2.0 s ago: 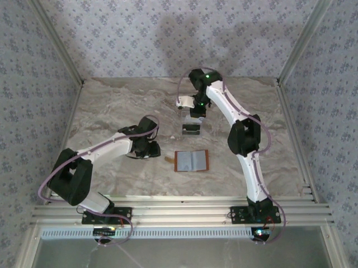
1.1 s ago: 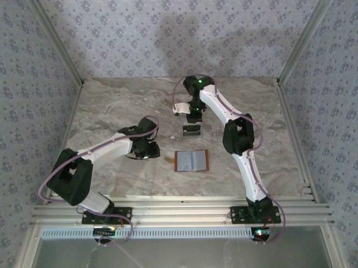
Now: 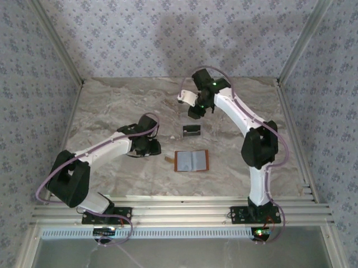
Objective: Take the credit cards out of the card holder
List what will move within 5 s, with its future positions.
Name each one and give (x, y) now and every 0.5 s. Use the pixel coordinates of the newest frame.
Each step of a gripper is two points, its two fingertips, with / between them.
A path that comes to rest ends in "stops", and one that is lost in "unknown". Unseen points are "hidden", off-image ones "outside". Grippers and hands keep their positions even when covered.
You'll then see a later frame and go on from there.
robot's right gripper: (191, 115)/(193, 110) (191, 124)/(194, 123) (187, 127)/(191, 127) (187, 119)/(190, 119) (187, 123)/(191, 122) (187, 127)/(191, 126) (186, 122)/(190, 121) (186, 117)/(189, 116) (186, 116)/(190, 115) (186, 116)/(190, 115) (189, 121)/(193, 121)

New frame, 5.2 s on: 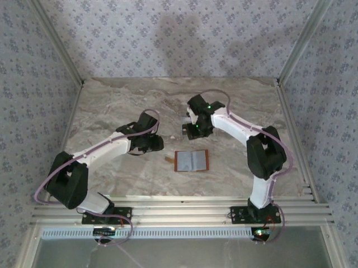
brown card holder: (191, 161) (191, 161) (191, 161) (194, 161) (200, 162) (205, 162) (208, 161) (211, 161) (206, 161) (198, 162) (187, 161)
pale credit card: (185, 161) (185, 161) (185, 161) (187, 162) (193, 162) (198, 162) (201, 162) (203, 162) (199, 162) (191, 163) (180, 161)
robot's left gripper: (153, 147)/(160, 146) (150, 144)/(157, 142) (149, 141)/(157, 139) (153, 142)/(161, 140) (162, 143)/(170, 142) (164, 141)/(172, 140) (165, 141)/(173, 140) (165, 142)/(173, 141) (165, 142)/(173, 141) (165, 142)/(173, 141) (169, 151)/(174, 150)
robot's right gripper: (191, 137)/(196, 136) (175, 156)/(180, 156) (174, 160)/(179, 160) (177, 162)/(183, 161) (184, 163)/(191, 162) (189, 163)/(197, 161) (196, 162)/(205, 161) (201, 162)/(209, 161) (204, 161)/(206, 161) (193, 162)/(194, 162) (183, 158)/(184, 159)

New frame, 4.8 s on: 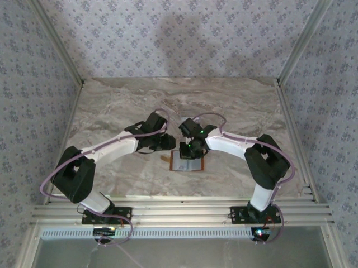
robot's left gripper: (167, 146)/(173, 145) (177, 158)/(179, 157) (177, 159)/(180, 159) (176, 159)/(179, 158) (172, 158)/(175, 158) (174, 156)/(177, 156) (174, 159)/(175, 159) (173, 161)/(174, 161) stops
robot's right gripper: (183, 158)/(184, 158) (186, 160)/(187, 160) (194, 160)/(200, 160) (198, 161)/(208, 162) (201, 164)/(208, 164) (193, 155)/(199, 156) (181, 159)/(185, 160) (181, 160)/(185, 160) (185, 160)/(189, 160) stops

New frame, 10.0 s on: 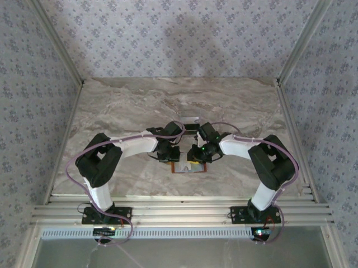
pale credit card: (185, 162) (185, 162) (186, 161) (193, 160) (198, 153) (201, 138) (199, 126) (196, 120) (194, 119) (192, 119) (190, 120)
robot's left gripper: (174, 161)/(176, 161) (173, 161)/(176, 161) (173, 161)/(176, 161) (173, 161)/(176, 161) (173, 161)/(176, 161) (172, 161)/(175, 161) (171, 158)/(175, 158) (163, 157)/(168, 156) (157, 157)/(162, 156) (154, 158)/(159, 157) (154, 158)/(159, 157)
robot's right gripper: (188, 161)/(191, 161) (188, 161)/(189, 161) (191, 159)/(191, 160) (196, 158)/(196, 158) (202, 153)/(203, 153) (206, 137)/(206, 136) (203, 125)/(203, 125) (198, 115)/(198, 115) (195, 115)/(195, 115) (191, 116)/(191, 116) (188, 116)/(188, 115)

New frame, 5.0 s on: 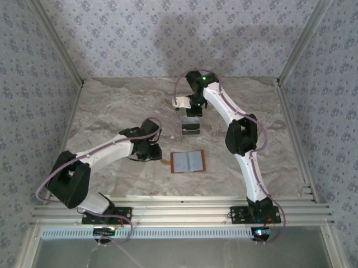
robot's left gripper: (154, 158)/(159, 157) (153, 159)/(158, 158) (153, 159)/(158, 158) (154, 156)/(159, 155) (158, 148)/(164, 147) (158, 149)/(164, 147) (158, 148)/(164, 147) (150, 149)/(156, 147) stops
robot's right gripper: (188, 116)/(188, 115) (189, 118)/(189, 118) (190, 114)/(191, 112) (194, 117)/(195, 114) (198, 133)/(201, 132) (199, 159)/(204, 159) (197, 159)/(201, 159) (177, 162)/(181, 162) (173, 161)/(177, 161) (177, 161)/(182, 161) (184, 159)/(191, 158)

